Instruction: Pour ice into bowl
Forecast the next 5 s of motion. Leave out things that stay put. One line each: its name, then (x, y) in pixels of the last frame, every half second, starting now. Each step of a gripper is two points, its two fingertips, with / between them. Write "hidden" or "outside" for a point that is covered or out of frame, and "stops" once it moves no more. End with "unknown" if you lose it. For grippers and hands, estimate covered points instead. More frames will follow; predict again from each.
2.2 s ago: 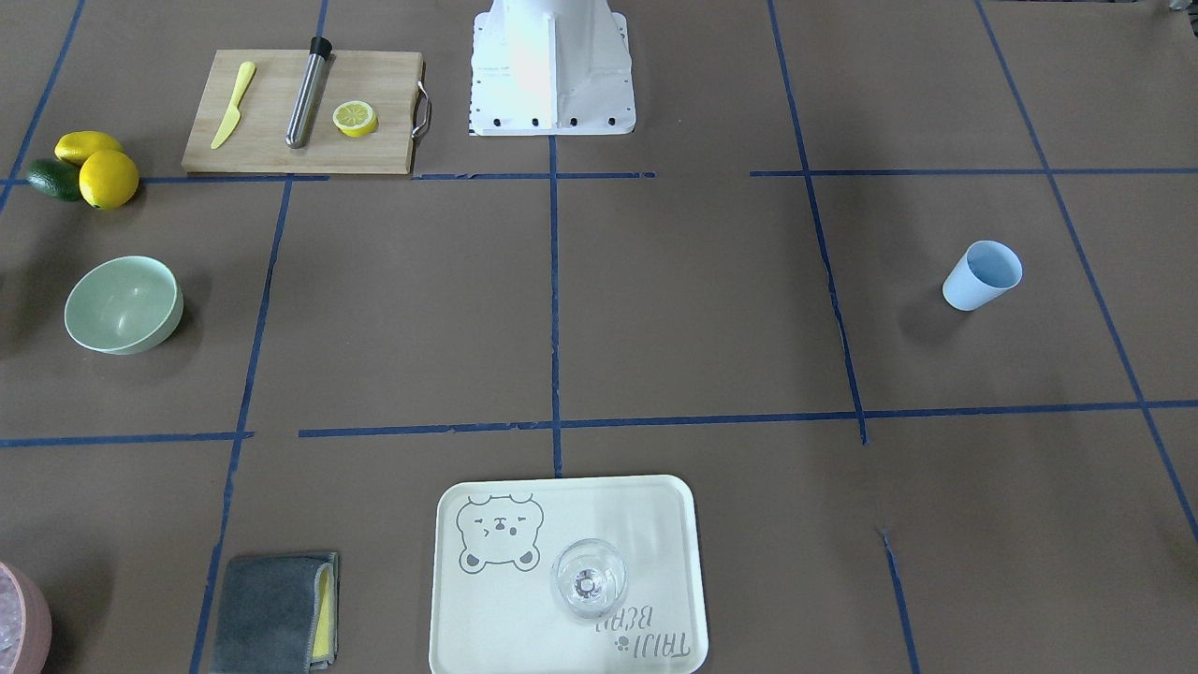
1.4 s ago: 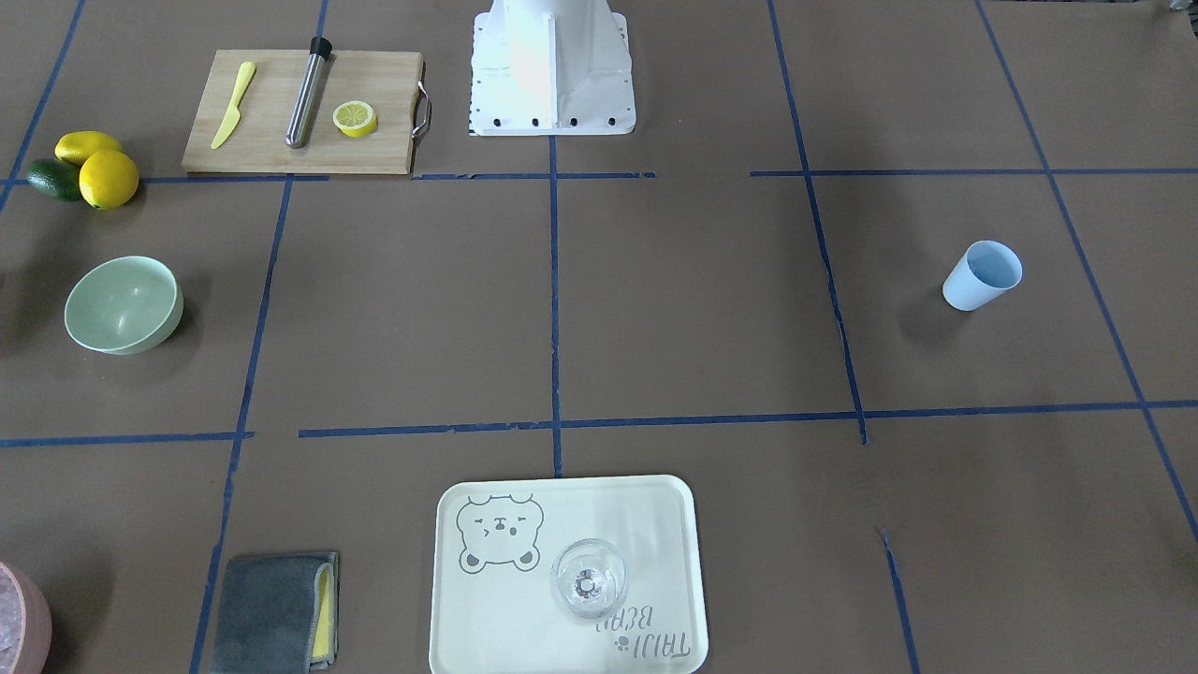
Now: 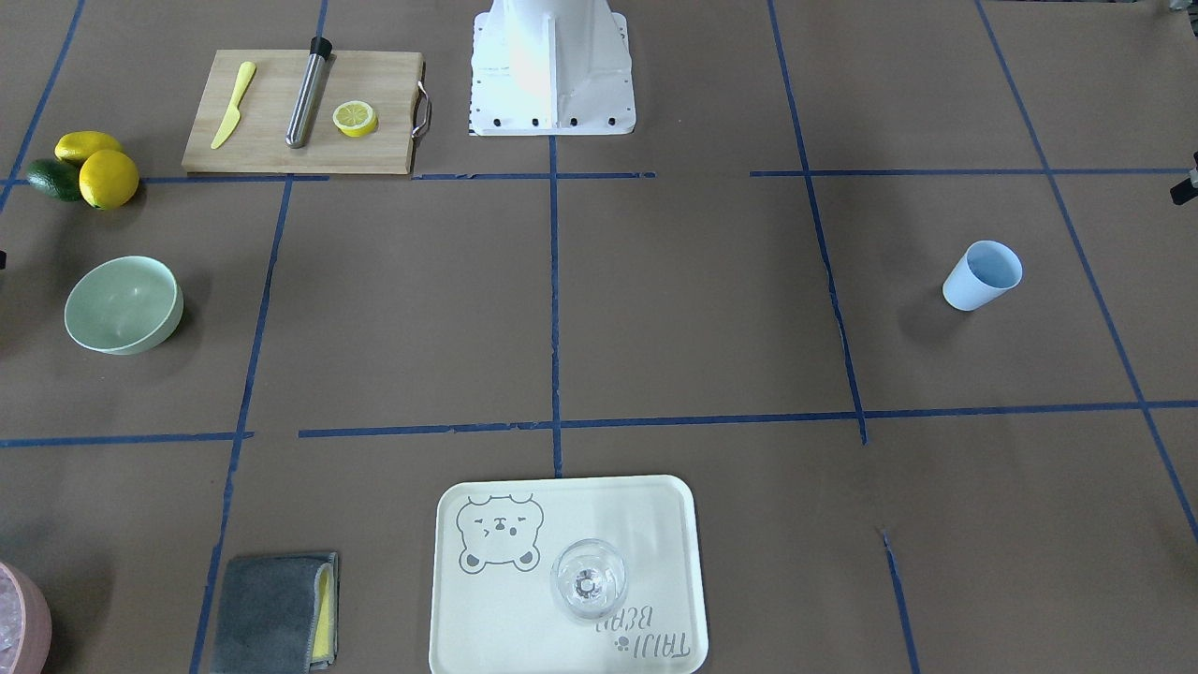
pale green bowl: (124, 305) (124, 305) (141, 299) (161, 293) (181, 286) (351, 275) (502, 269) (568, 274) (634, 278) stops
robot's right gripper: (12, 267)/outside (90, 311)/(25, 316) (118, 312)/(60, 316) (106, 312)/(99, 313) (149, 295)/(145, 296) (312, 290)/(309, 290) (499, 257)/(496, 257) (597, 261)/(594, 261) (603, 264)/(598, 263) (627, 262)/(575, 251) (546, 250)/(486, 240)

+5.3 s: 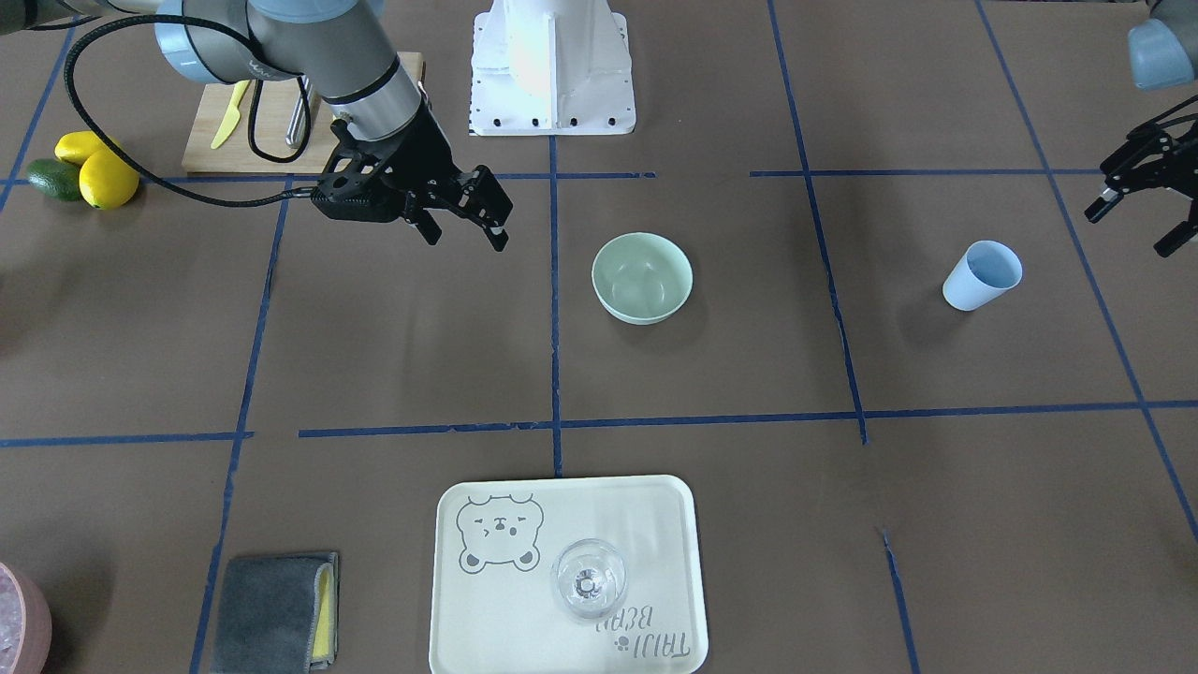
robot's left gripper: (1164, 251)/(1098, 219) (1116, 235)/(1055, 217) (1095, 226)/(1035, 219) (1036, 226)/(977, 220) (1017, 227)/(961, 222) (1007, 245)/(951, 242) (992, 256)/(935, 254) (1010, 266)/(953, 267) (1016, 277)/(958, 280) (1015, 286)/(957, 290) (1017, 296)/(959, 301)
robot's right gripper: (501, 245)/(439, 240) (478, 258)/(418, 252) (474, 257)/(413, 251) (473, 258)/(412, 252) (467, 261)/(406, 254) stops

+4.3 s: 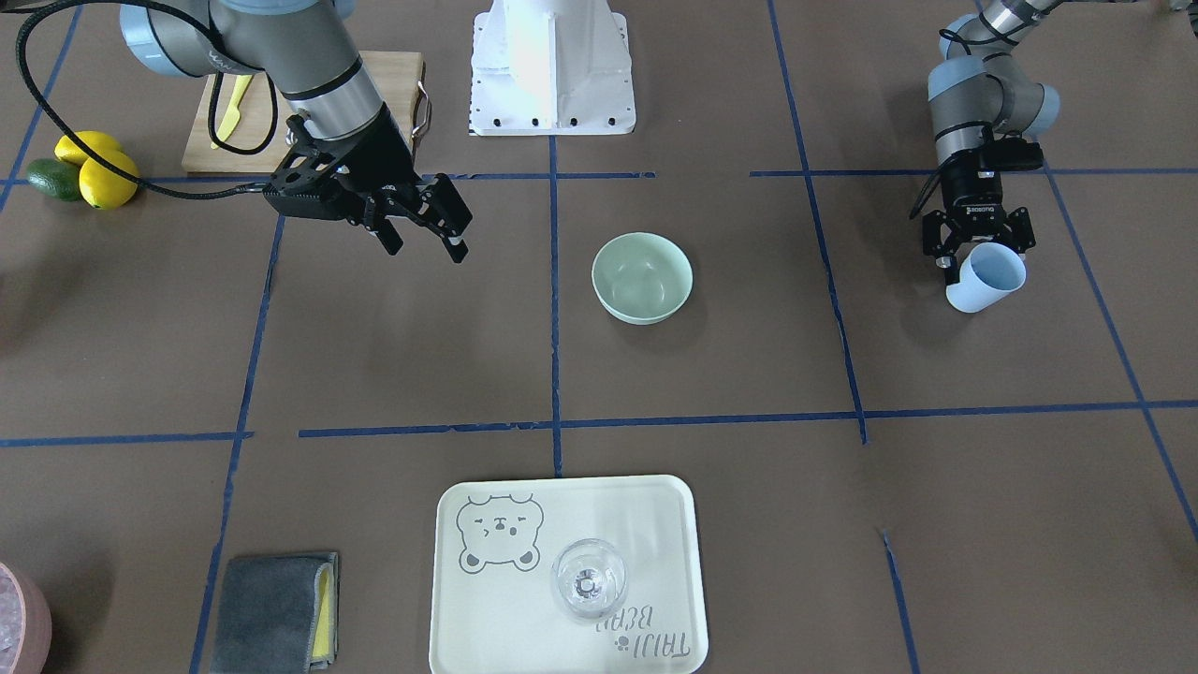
light blue cup: (986, 277) (984, 276) (981, 276) (963, 273) (880, 263) (803, 255) (730, 248) (699, 249) stops
clear ice cubes: hidden hidden hidden hidden (842, 258) (802, 255) (725, 248) (682, 250) (662, 266) (649, 287) (641, 292)
robot's left gripper: (1014, 282)/(957, 285) (1015, 294)/(957, 299) (1017, 300)/(963, 305) (987, 302)/(940, 302) (892, 296)/(839, 290) (817, 284)/(766, 283) (755, 278)/(713, 275) (714, 280)/(687, 281) (715, 277)/(712, 285) (706, 275)/(724, 284) (698, 269)/(725, 279)

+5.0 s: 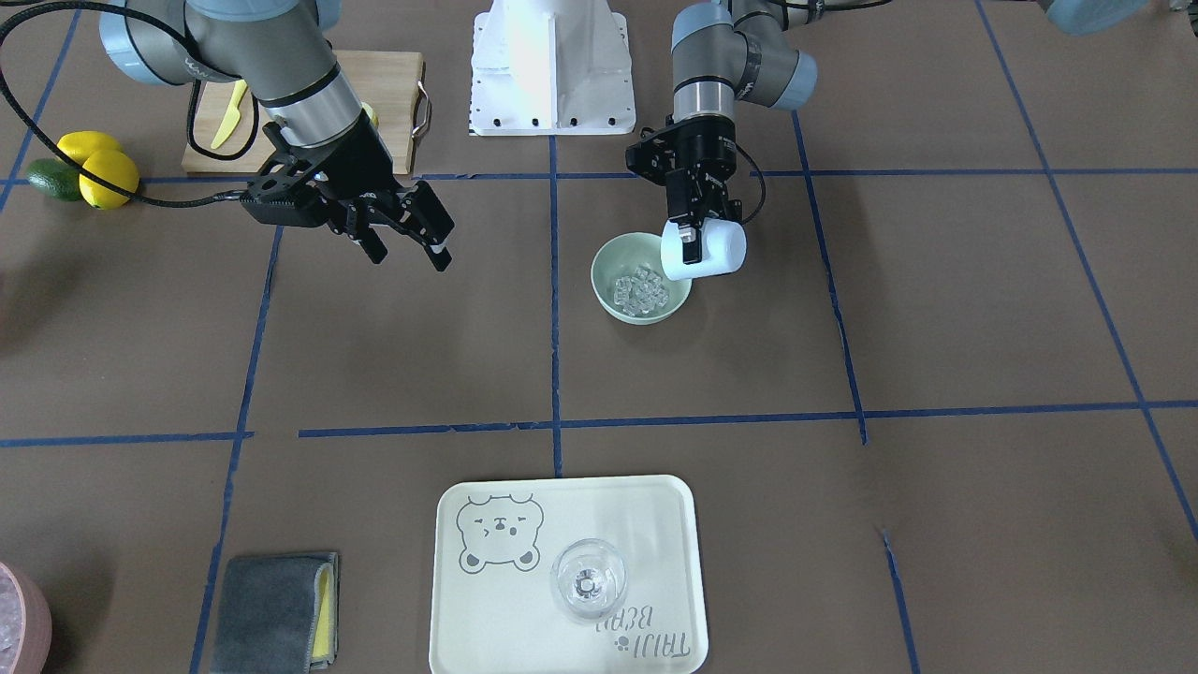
light blue cup: (702, 249) (729, 247) (755, 246) (837, 240) (918, 235) (966, 232) (993, 243) (992, 256) (989, 268) (988, 279) (990, 279)
robot's left gripper: (698, 268)/(724, 278) (707, 252)/(720, 267) (785, 268)/(772, 279) (890, 267)/(846, 274) (951, 260)/(899, 266) (999, 260)/(952, 257) (1012, 274)/(966, 272) (1007, 285)/(962, 284) (999, 299)/(954, 300) (1006, 304)/(961, 306) (1011, 306)/(965, 308)

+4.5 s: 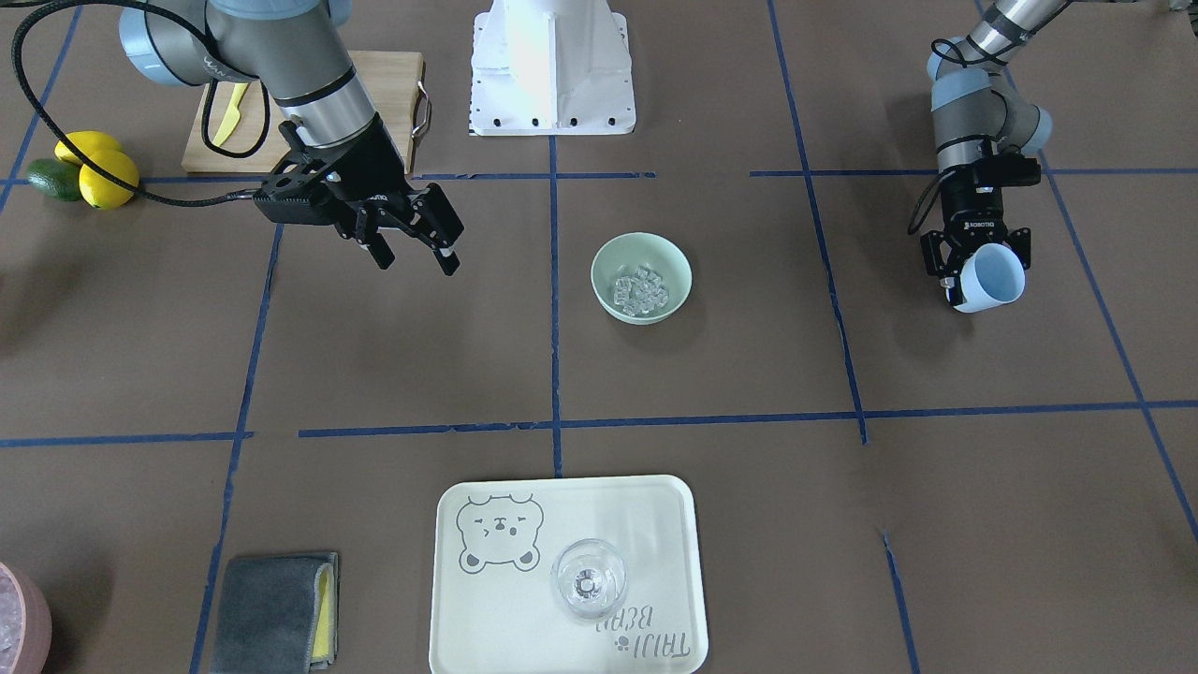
robot's left gripper: (1006, 304)/(961, 306) (1011, 306)/(965, 308) (1016, 302)/(960, 305) (1019, 294)/(958, 294) (1019, 272)/(960, 265) (1039, 229)/(980, 212) (1066, 190)/(1008, 167) (1119, 205)/(1053, 182) outside/(1121, 232) outside/(1146, 253) outside/(1146, 252)
robot's right gripper: (452, 270)/(392, 265) (454, 269)/(394, 263) (454, 268)/(395, 263) (455, 267)/(396, 262) (456, 267)/(396, 262) (456, 267)/(397, 261) (479, 254)/(419, 251) (511, 232)/(451, 233) (569, 233)/(509, 233) (619, 272)/(560, 265) (625, 281)/(575, 271)

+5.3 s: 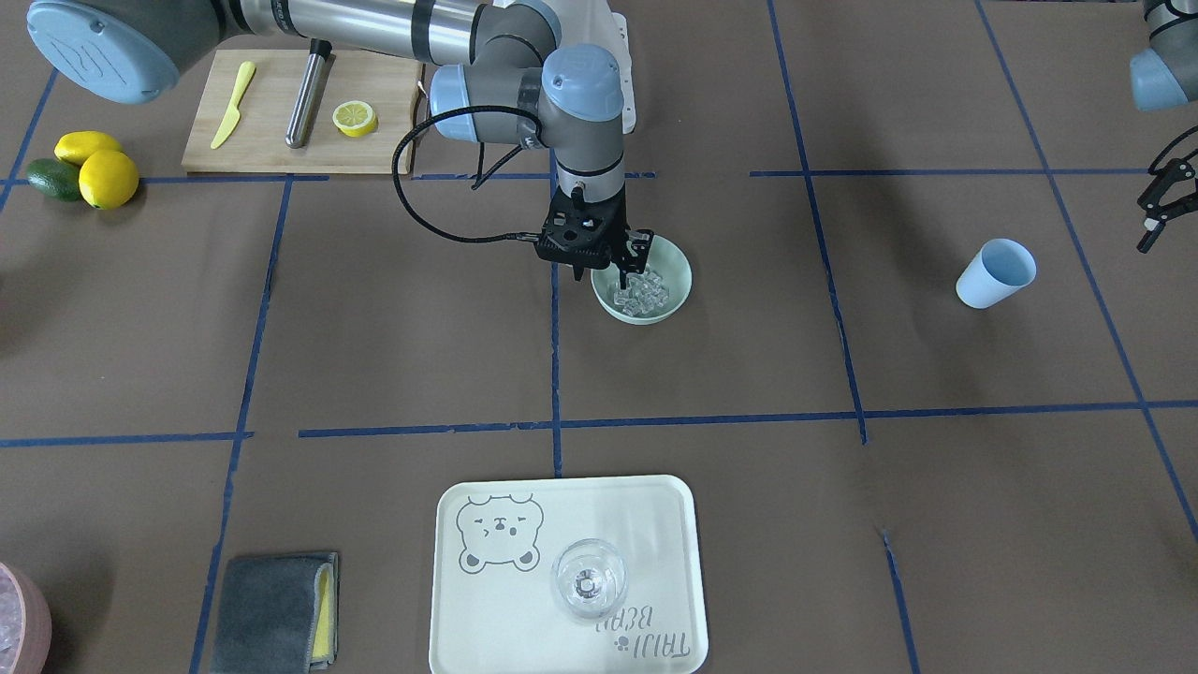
pale green bowl: (642, 279) (627, 274) (518, 269) (396, 264) (273, 259) (200, 270) (146, 283) (150, 285) stops
clear ice cubes: (640, 292) (625, 287) (522, 282) (407, 277) (293, 272) (221, 280) (169, 291) (172, 294) stops
robot's left gripper: outside/(1146, 251) outside/(1149, 249) outside/(1152, 254) outside/(1154, 279) outside/(1195, 276) outside outside outside outside outside outside
robot's right gripper: (612, 278)/(589, 273) (589, 271)/(585, 270) (480, 244)/(476, 243) (369, 239)/(365, 239) (241, 266)/(237, 266) (143, 269)/(139, 270) (117, 294)/(113, 294) (121, 294)/(118, 294) (138, 297)/(123, 300) (76, 290)/(24, 297) outside

